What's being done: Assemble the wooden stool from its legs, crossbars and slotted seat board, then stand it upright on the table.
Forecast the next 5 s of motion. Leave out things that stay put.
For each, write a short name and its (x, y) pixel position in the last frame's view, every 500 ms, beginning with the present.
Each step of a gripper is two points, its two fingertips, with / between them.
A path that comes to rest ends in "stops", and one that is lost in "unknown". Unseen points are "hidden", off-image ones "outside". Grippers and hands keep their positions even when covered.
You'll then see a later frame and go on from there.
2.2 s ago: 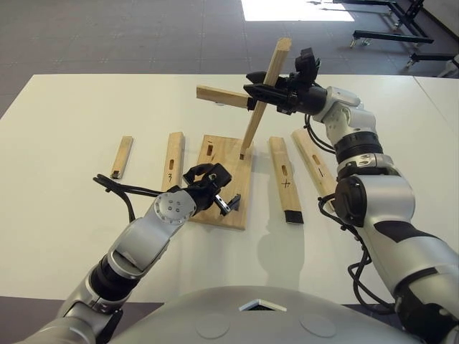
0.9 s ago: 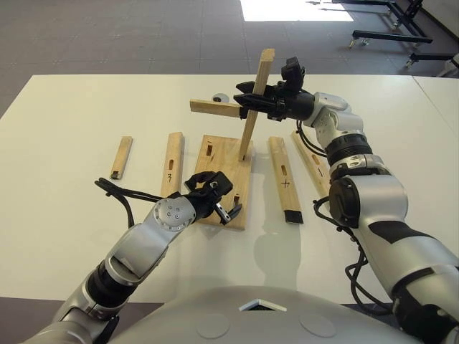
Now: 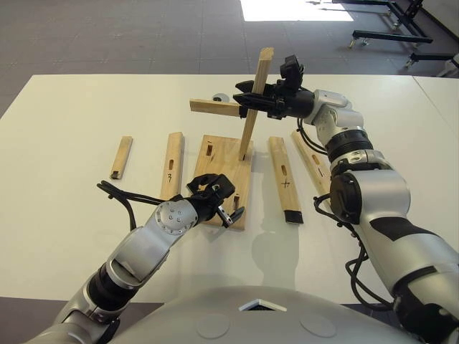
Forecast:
slotted wooden seat board: (220, 181) (220, 181) (220, 181) (220, 183) (219, 188) (215, 187) (212, 185) (208, 181) (207, 181) (204, 179) (202, 178)
wooden leg marked 2: (256, 104) (257, 104) (258, 104) (258, 107) (256, 115) (253, 117) (251, 119) (247, 118) (246, 117) (240, 115) (237, 114)
short wooden crossbar: (219, 108) (219, 108) (221, 108) (221, 111) (219, 120) (216, 122) (213, 123) (209, 122) (209, 121) (203, 120) (201, 119)
left gripper: (217, 176)/(245, 207) (217, 176)/(245, 208) (216, 177)/(244, 209) (216, 178)/(243, 211) (217, 180)/(243, 214) (216, 179)/(242, 212) (214, 177)/(241, 209) (213, 176)/(240, 206) (213, 172)/(241, 201) (212, 168)/(240, 194) (208, 165)/(238, 192)
right gripper: (232, 97)/(235, 86) (233, 97)/(236, 86) (235, 96)/(237, 85) (236, 100)/(238, 88) (234, 110)/(235, 98) (231, 116)/(233, 101) (227, 121)/(231, 105) (224, 120)/(227, 102) (222, 120)/(227, 102) (216, 119)/(219, 102) (215, 122)/(219, 104)

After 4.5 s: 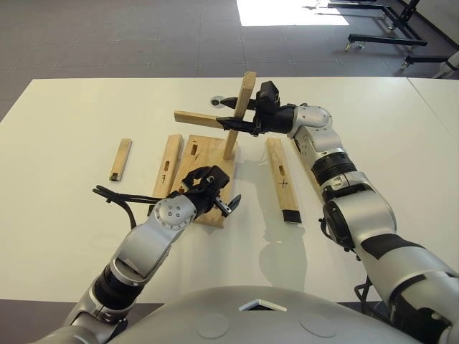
slotted wooden seat board: (204, 179) (202, 178) (199, 181) (196, 185) (196, 185) (196, 185) (196, 185) (201, 186) (219, 185) stops
wooden leg marked 2: (240, 115) (237, 114) (239, 118) (244, 124) (245, 124) (245, 123) (246, 120) (248, 118) (253, 112) stops
short wooden crossbar: (203, 120) (201, 119) (202, 120) (207, 122) (208, 122) (209, 121) (210, 118) (212, 119) (217, 118) stops
wooden leg marked 3: (166, 174) (163, 174) (161, 174) (160, 173) (160, 173) (160, 172) (161, 171) (157, 171) stops
left gripper: (212, 168)/(240, 194) (208, 165)/(238, 192) (207, 163)/(237, 189) (186, 155)/(220, 177) (139, 144)/(176, 168) (124, 146)/(151, 179) (137, 150)/(161, 182) (148, 161)/(167, 194) (166, 158)/(188, 191) (57, 59)/(123, 60) (42, 63)/(107, 62)
right gripper: (216, 119)/(219, 102) (215, 122)/(219, 104) (216, 143)/(223, 120) (228, 171)/(239, 144) (243, 169)/(258, 142) (244, 161)/(267, 137) (242, 158)/(265, 134) (245, 156)/(268, 133) (252, 155)/(275, 133) (323, 89)/(370, 87) (341, 82)/(388, 81)

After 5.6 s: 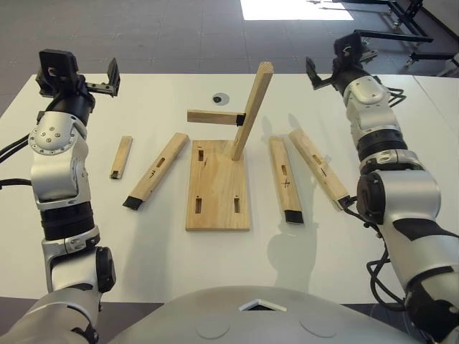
wooden leg marked 1: (321, 169) (321, 169) (321, 169) (321, 169) (321, 169) (321, 169) (322, 167) (329, 127) (339, 62) (346, 11) hidden
left gripper: (49, 58)/(115, 58) (13, 48)/(81, 51) (1, 68)/(59, 67) (0, 98)/(32, 96) (0, 135)/(2, 130) (0, 135)/(4, 130) (0, 123)/(9, 119) (1, 88)/(22, 85) (2, 39)/(42, 38) (4, 0)/(57, 0) outside
right gripper: (308, 57)/(355, 39) (376, 56)/(428, 51) (346, 83)/(391, 73) (325, 139)/(355, 125) (312, 168)/(338, 149) (311, 175)/(331, 159) (313, 171)/(328, 159) (319, 126)/(333, 119) (328, 56)/(342, 53) (335, 0)/(349, 0) outside

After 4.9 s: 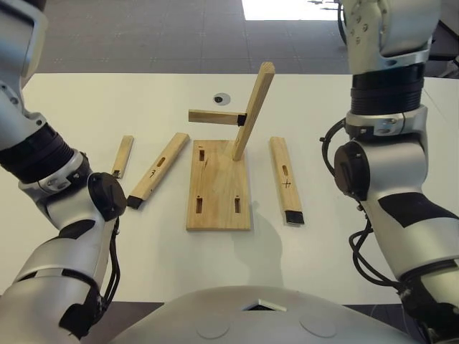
wooden leg marked 1: hidden (209, 1) (204, 2) (195, 4) (177, 6) (160, 15) (157, 16) (157, 27) (157, 32) (155, 36) (154, 39)
right gripper: outside outside outside (178, 0)/(190, 0) (163, 0)/(176, 0) (148, 0)/(160, 0) (144, 0)/(157, 0) (147, 25)/(161, 4) (147, 36)/(160, 11) (142, 37)/(157, 11) (140, 34)/(153, 7)

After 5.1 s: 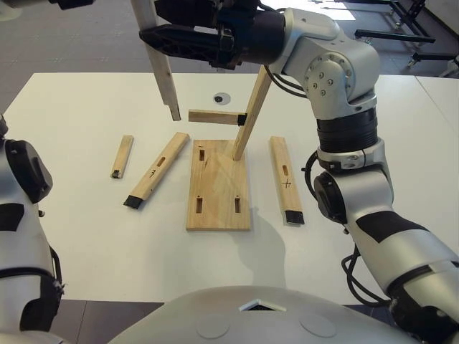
wooden leg marked 1: (154, 39) (140, 36) (107, 50) (79, 69) (56, 43) (82, 91) (110, 118) (114, 113) (121, 110) (130, 104) (141, 104)
left gripper: (151, 0)/(165, 0) outside (111, 23)/(128, 28) (88, 48)/(106, 57) (57, 21)/(77, 25) (83, 68)/(96, 71) (112, 92)/(114, 99) (121, 88)/(122, 98) (133, 87)/(135, 100) (143, 81)/(148, 95) (154, 83)/(161, 98)
right gripper: (139, 34)/(153, 6) (139, 54)/(158, 11) outside outside (326, 0)/(341, 0) (308, 6)/(322, 5) (280, 16)/(298, 16) (302, 87)/(309, 72) (314, 158)/(309, 130) (262, 198)/(257, 170) (214, 211)/(218, 179)

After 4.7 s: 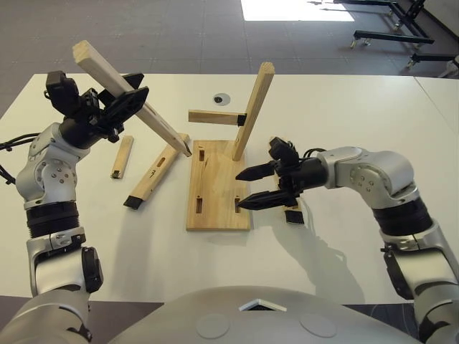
slotted wooden seat board: (219, 185) (219, 185) (219, 185) (220, 184) (223, 183) (226, 183) (229, 185) stops
wooden leg marked 2: (253, 112) (253, 112) (253, 112) (250, 110) (246, 107) (246, 106) (248, 106) stops
wooden leg marked 1: (131, 98) (148, 108) (151, 109) (153, 113) (153, 120) (149, 115) (143, 102) (140, 102) (140, 110) (144, 116) (155, 120)
left gripper: (143, 75)/(148, 88) (161, 88)/(170, 104) (166, 88)/(175, 104) (167, 92)/(176, 109) (167, 98)/(175, 115) (161, 93)/(170, 109) (153, 79)/(163, 93) (147, 79)/(155, 90) (142, 86)/(147, 95) (144, 93)/(148, 100) (156, 98)/(162, 105)
right gripper: (237, 205)/(235, 178) (199, 216)/(207, 180) (208, 211)/(213, 175) (216, 207)/(220, 171) (225, 206)/(226, 168) (226, 205)/(228, 168) (222, 205)/(226, 170) (219, 204)/(225, 171) (218, 202)/(224, 170) stops

